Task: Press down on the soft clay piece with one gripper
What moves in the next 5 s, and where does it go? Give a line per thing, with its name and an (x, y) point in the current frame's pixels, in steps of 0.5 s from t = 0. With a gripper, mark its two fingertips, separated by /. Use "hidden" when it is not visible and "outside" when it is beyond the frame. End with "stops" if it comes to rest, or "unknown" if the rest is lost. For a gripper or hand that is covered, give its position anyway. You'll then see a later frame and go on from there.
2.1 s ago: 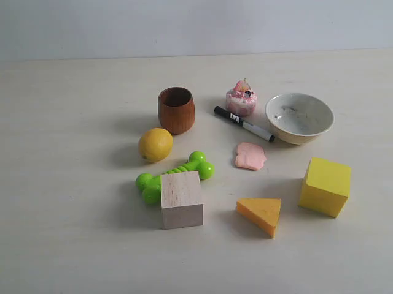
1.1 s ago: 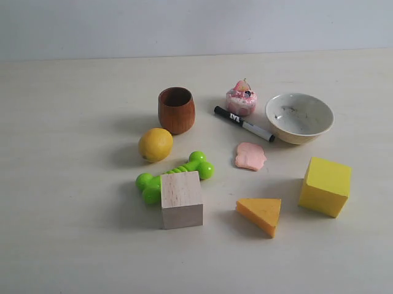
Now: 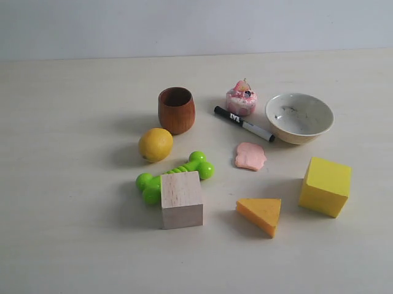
robot's right gripper: outside outside (259, 59)/(261, 59) (275, 11)/(277, 13) (311, 3)/(314, 3) (284, 38)/(286, 38) (274, 43)/(277, 43) (277, 78)/(279, 78) (258, 99)/(261, 99) (239, 132)/(242, 133) (239, 135)/(242, 135)

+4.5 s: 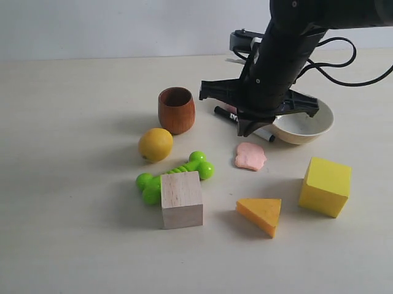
robot's right gripper: (239, 132)/(242, 133) (239, 135)/(242, 135) (249, 148)/(252, 148) (242, 143)/(244, 143) (251, 156)/(254, 157) (248, 155)/(250, 156) (245, 163)/(248, 164) (246, 166)/(248, 167) (245, 163)/(248, 164) (246, 158)/(249, 159) (248, 151)/(251, 152)

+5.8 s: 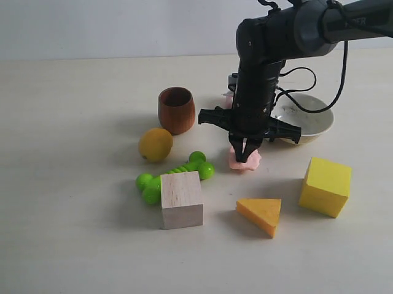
robot's right gripper: (240, 160)/(243, 160) (233, 158)/(249, 162) (237, 159)/(245, 160) (240, 160)/(241, 160) (239, 164)/(240, 164) (235, 156)/(243, 158) (239, 157)/(239, 157) (236, 156)/(242, 157) (237, 155)/(238, 155) (237, 161)/(237, 161) (230, 150)/(243, 153)

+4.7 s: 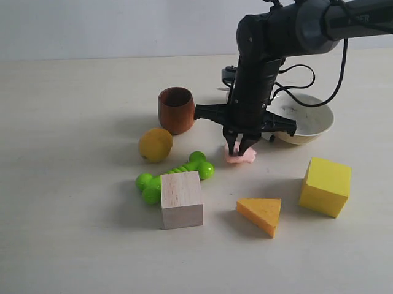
pink clay piece: (239, 153) (242, 156) (244, 159) (245, 158) (243, 157) (238, 162) stops
robot's right gripper: (231, 154)/(240, 156) (230, 150)/(243, 153) (224, 156)/(248, 162) (222, 157)/(246, 162) (221, 149)/(244, 154) (234, 164)/(234, 164) (220, 162)/(242, 167) (220, 161)/(242, 166) (233, 164)/(234, 164) (225, 161)/(242, 164) (229, 142)/(239, 144)

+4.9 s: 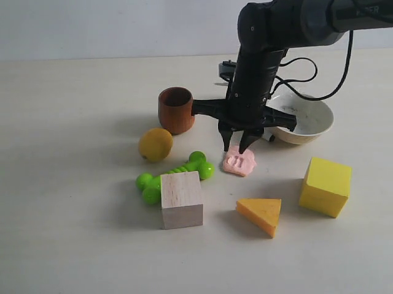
robot's right gripper: (225, 149)/(241, 152) (246, 144)/(247, 144) (242, 119)/(242, 120) (261, 102)/(261, 102) (381, 26)/(382, 26) outside outside outside outside outside outside

